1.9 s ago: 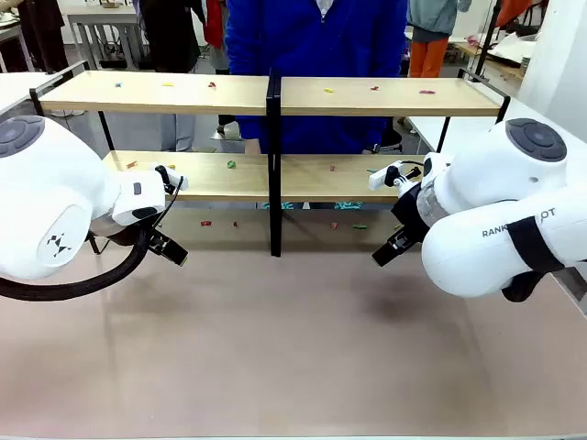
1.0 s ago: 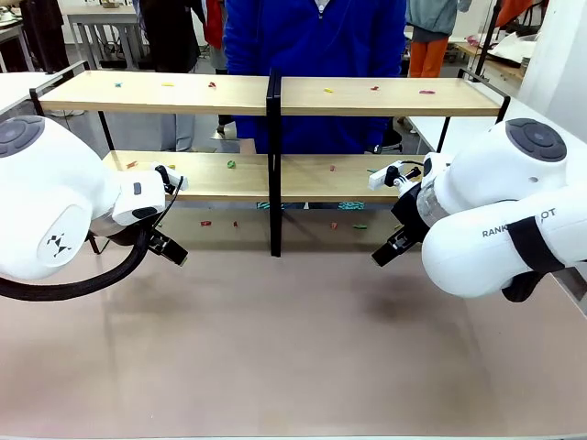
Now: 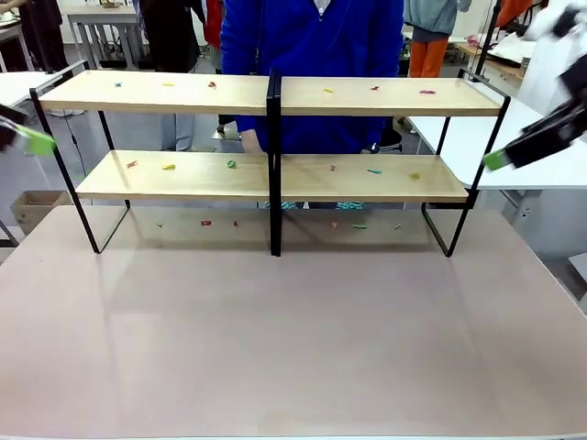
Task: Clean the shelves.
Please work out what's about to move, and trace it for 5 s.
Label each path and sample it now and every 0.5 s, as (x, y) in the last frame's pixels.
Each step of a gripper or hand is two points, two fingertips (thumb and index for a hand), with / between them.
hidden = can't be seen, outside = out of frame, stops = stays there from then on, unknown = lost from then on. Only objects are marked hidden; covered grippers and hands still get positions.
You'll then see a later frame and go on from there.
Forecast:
turquoise microfiber duster: (276, 198) (297, 136) hidden hidden hidden hidden (220, 17) (216, 14) (214, 13) (213, 16) (217, 20)
hand on the left: (266, 163)/(259, 172) (283, 117)/(289, 139) outside outside outside (246, 1)/(230, 3) (261, 5)/(239, 10) (262, 3)/(239, 8) (260, 1)/(237, 7) (258, 2)/(236, 8) (261, 4)/(239, 12)
robot's left gripper: (63, 153)/(43, 127) (12, 62)/outside (39, 71)/(3, 44) (45, 79)/(12, 53) (50, 84)/(18, 59) (52, 90)/(21, 65) (52, 88)/(20, 63) (79, 65)/(65, 72) outside/(152, 28) (178, 7)/(189, 59) (200, 17)/(205, 45)
robot's right gripper: (530, 143)/(493, 167) (572, 90)/(527, 117) (570, 77)/(524, 101) (572, 62)/(525, 84) (572, 58)/(525, 77) stops

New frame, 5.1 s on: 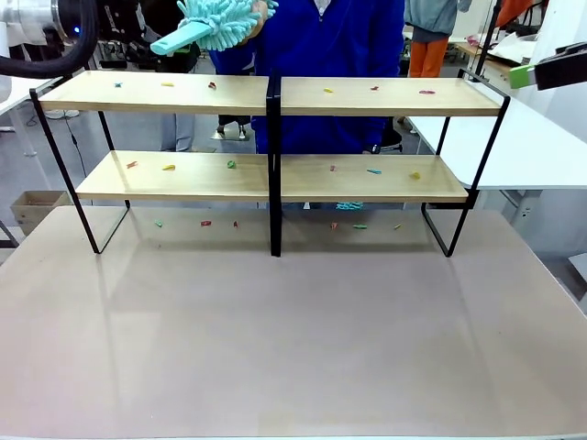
turquoise microfiber duster: (218, 21) (218, 18) (204, 13) (145, 4) hidden hidden hidden hidden (60, 78) (73, 194) (46, 134)
turquoise microfiber duster: (349, 205) (351, 205) (352, 205) (330, 205) hidden hidden hidden (242, 130) (238, 151) (257, 185) (236, 189)
hand on the left: (261, 5)/(239, 13) (263, 2)/(241, 9) (293, 44)/(306, 62) (293, 165)/(286, 176) (278, 184)/(270, 192) (262, 203)/(254, 207) (251, 140)/(242, 148) (239, 77)/(230, 88) (242, 103)/(235, 119) (260, 145)/(250, 150) (245, 148)/(234, 153)
hand on the right: (358, 177)/(363, 187) (360, 178)/(366, 188) (369, 181)/(374, 191) (360, 184)/(365, 194) (359, 194)/(365, 201) (358, 203)/(366, 207) (360, 188)/(366, 195) (361, 172)/(367, 182) (358, 166)/(362, 177) (351, 164)/(356, 175) (350, 164)/(355, 175)
robot's left gripper: (202, 20)/(204, 33) (209, 29)/(209, 31) (209, 30)/(210, 37) (151, 17)/(153, 24) outside outside outside outside outside outside (13, 271)/(12, 273)

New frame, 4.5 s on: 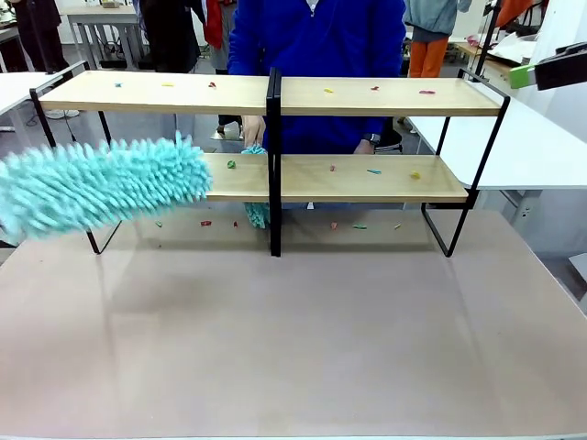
turquoise microfiber duster: (73, 194) (46, 134) (18, 73) (7, 20) (37, 70) (62, 112) (88, 154) (120, 185) (164, 174) (182, 168) (194, 163)
turquoise microfiber duster: (257, 185) (236, 189) (215, 193) (179, 193) (158, 193) (164, 191) (171, 188) (190, 182) (240, 183) (254, 203) hidden
red paper scrap: (205, 223) (199, 223) (192, 223) (151, 224) hidden hidden hidden hidden (105, 219) stops
small red paper scrap: (236, 225) hidden hidden hidden hidden hidden hidden hidden (89, 221) stops
hand on the left: (260, 145)/(250, 150) (245, 148)/(234, 153) (230, 151)/(217, 156) (207, 151)/(191, 155) (194, 155)/(177, 156) (201, 153)/(182, 153) (208, 152)/(187, 150) (222, 149)/(203, 148) (249, 159)/(241, 165) (249, 189)/(240, 194) (246, 204)/(236, 206)
hand on the right: (351, 164)/(356, 175) (350, 164)/(355, 175) (349, 164)/(354, 175) (349, 164)/(354, 175) (350, 164)/(355, 175) (351, 164)/(355, 175) (351, 164)/(356, 175) (351, 165)/(355, 176) (346, 170)/(351, 181) (346, 186)/(352, 194) (353, 203)/(361, 206)
robot's left gripper: outside (13, 271)/(12, 273) outside outside outside outside outside (57, 210)/(55, 212) (134, 192)/(129, 194) (156, 197)/(152, 198) (171, 185)/(167, 187)

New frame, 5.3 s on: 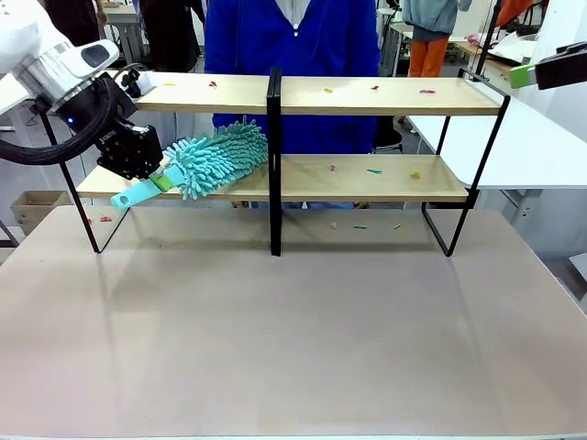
turquoise microfiber duster: (199, 163) (168, 166) (136, 169) (100, 173) (64, 163) (48, 157) (65, 165) (55, 122) (7, 20) (11, 36) (38, 120)
turquoise microfiber duster: hidden hidden (299, 90) (305, 116) (331, 137) (371, 143) (402, 147) (422, 144) (413, 133) (317, 175) (257, 202)
green paper scrap: hidden hidden hidden hidden (116, 225) (130, 223) stops
pink paper scrap: (333, 169) (333, 169) (333, 169) (333, 169) hidden hidden hidden hidden (467, 224) stops
blue paper scrap: (374, 171) (374, 171) (374, 171) (374, 171) (374, 171) hidden hidden hidden (468, 237) stops
yellow paper scrap: (415, 175) (415, 175) (415, 175) (415, 175) (415, 175) (415, 175) hidden hidden (465, 232) stops
hand on the left: (246, 204)/(236, 206) (259, 144)/(249, 150) (273, 84)/(262, 93) (305, 76)/(295, 83) (341, 92)/(331, 98) (366, 106)/(357, 115) (386, 114)/(378, 122) (396, 115)/(388, 123) (379, 114)/(371, 120) (301, 152)/(293, 160) (251, 180)/(243, 188)
hand on the right: (355, 203)/(362, 206) (359, 189)/(365, 196) (363, 175)/(368, 185) (367, 169)/(371, 180) (369, 169)/(374, 180) (375, 170)/(379, 181) (378, 170)/(383, 181) (380, 170)/(385, 181) (380, 170)/(385, 181) (371, 174)/(376, 185) (353, 182)/(358, 192)
robot's left gripper: (177, 190)/(173, 192) (144, 199)/(139, 200) (117, 201)/(111, 202) (84, 203)/(77, 204) (40, 198)/(32, 198) (36, 187)/(28, 186) (57, 206)/(50, 206) outside outside outside outside

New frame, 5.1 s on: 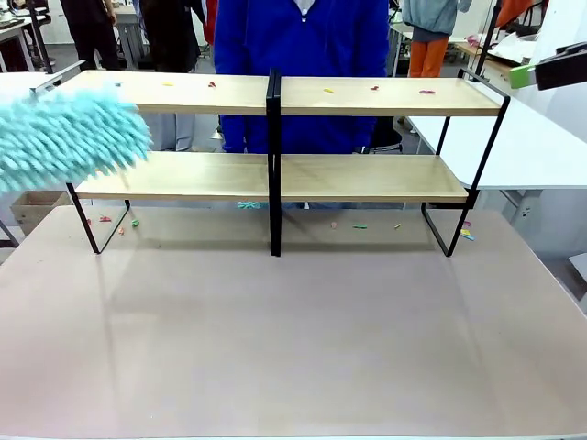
turquoise microfiber duster: (46, 145) (68, 184) (77, 184) (74, 169) (68, 178) (57, 180) (50, 176) (52, 174) (60, 180) (50, 130) (16, 34)
turquoise microfiber duster: (250, 203) hidden hidden (269, 176) (309, 66) (241, 54) (175, 48) (114, 49) (94, 40) (122, 22) (253, 115)
blue paper scrap: (118, 85) (118, 85) (118, 85) (118, 85) (118, 85) (118, 85) (118, 85) hidden hidden (81, 228) (81, 228)
red paper scrap: (212, 85) (212, 85) (212, 85) (212, 85) (212, 85) hidden hidden hidden (95, 218) stops
yellow paper scrap: (100, 169) hidden hidden hidden hidden hidden (82, 240) stops
hand on the left: (245, 183)/(237, 191) (248, 198)/(240, 202) (253, 203)/(245, 207) (258, 155)/(249, 162) (278, 54)/(267, 62) (243, 33)/(228, 34) (207, 23)/(190, 17) (167, 29)/(150, 20) (152, 24)/(134, 19) (165, 21)/(149, 23) (221, 89)/(209, 99)
hand on the right: (349, 184)/(354, 194) (349, 199)/(357, 203) (350, 199)/(358, 204) (357, 179)/(362, 190) (364, 175)/(369, 186) (361, 175)/(365, 186) (357, 175)/(361, 186) (353, 176)/(357, 187) stops
robot's left gripper: outside outside outside (27, 202)/(21, 202) (35, 210)/(28, 209) (30, 216)/(22, 215) (28, 207)/(19, 206) (32, 210)/(23, 209) outside outside outside

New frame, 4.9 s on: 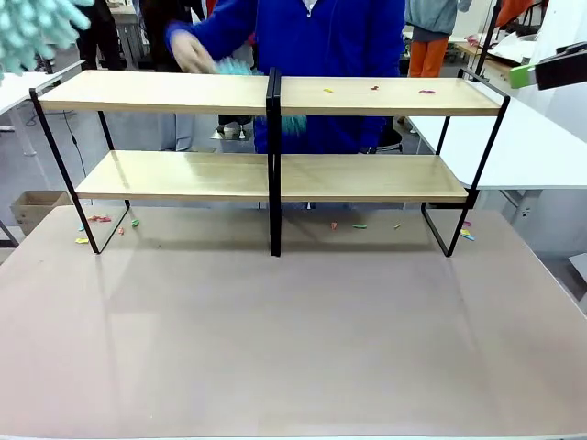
turquoise microfiber duster: (14, 32) (23, 41) (23, 41) (118, 39) (214, 37) (232, 40) (220, 24) (254, 41) (290, 61) (320, 71) (353, 71)
turquoise microfiber duster: (252, 93) (257, 201) (257, 203) (258, 203) (259, 203) (275, 190) (289, 149) (297, 180) (327, 193) (365, 196) (403, 197)
yellow paper scrap: (328, 90) (328, 90) (328, 90) (328, 90) (328, 90) (328, 90) (328, 90) (328, 90) (335, 89) (350, 88) (381, 87)
hand on the left: (215, 66)/(202, 77) (248, 180)/(239, 187) (251, 198)/(244, 204) (252, 191)/(245, 198) (254, 184)/(246, 191) (265, 151)/(257, 158) (283, 106)/(274, 113) (311, 138)/(299, 143) (339, 151)/(329, 154) (367, 151)/(359, 156) (392, 151)/(384, 156)
hand on the right: (350, 177)/(355, 188) (344, 175)/(349, 186) (341, 195)/(347, 204) (343, 186)/(348, 196) (345, 178)/(350, 188) (357, 170)/(362, 181) (367, 168)/(372, 179) (371, 167)/(375, 178) (373, 166)/(378, 177) stops
robot's left gripper: outside outside outside outside (118, 78)/(118, 81) (171, 71)/(169, 75) (183, 41)/(177, 44) (238, 67)/(230, 69) (284, 80)/(276, 81) (318, 82)/(310, 83) (345, 89)/(338, 90)

